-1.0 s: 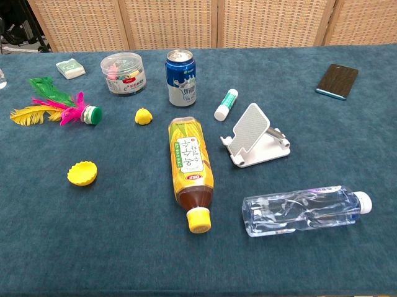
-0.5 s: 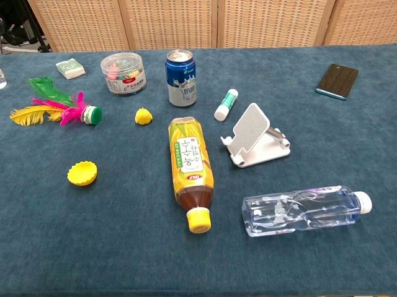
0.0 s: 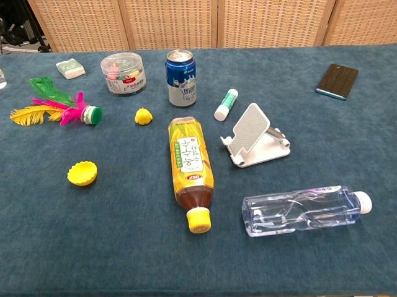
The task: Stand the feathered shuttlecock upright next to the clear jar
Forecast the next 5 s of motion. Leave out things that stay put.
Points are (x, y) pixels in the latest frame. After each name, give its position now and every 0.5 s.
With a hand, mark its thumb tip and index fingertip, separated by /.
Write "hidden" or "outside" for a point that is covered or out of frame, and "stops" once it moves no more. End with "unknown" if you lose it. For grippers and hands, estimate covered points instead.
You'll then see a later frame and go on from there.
feathered shuttlecock: (61, 107) (61, 107) (61, 107) (61, 107) (61, 107) (61, 107) (61, 107) (63, 107) (71, 87) (76, 59) (70, 59)
five-fingered robot hand: outside outside outside (7, 82)/(14, 66) (23, 82)/(29, 68) (27, 84)/(33, 71) (32, 91)/(37, 79) (34, 88)/(35, 77) (41, 63)/(42, 56) (52, 36)/(53, 28) (45, 34)/(46, 28)

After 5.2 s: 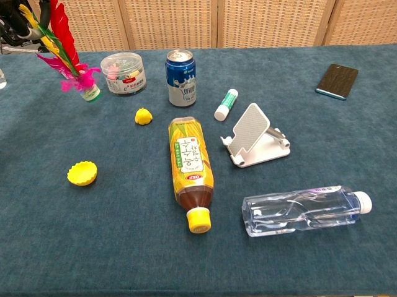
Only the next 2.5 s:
feathered shuttlecock: (68, 59) (69, 71) (77, 77) (84, 77) stops
five-fingered robot hand: (42, 34)/(43, 28) (44, 50)/(45, 44) (47, 51)/(54, 33) (38, 34)/(48, 2) (22, 25)/(25, 0) outside

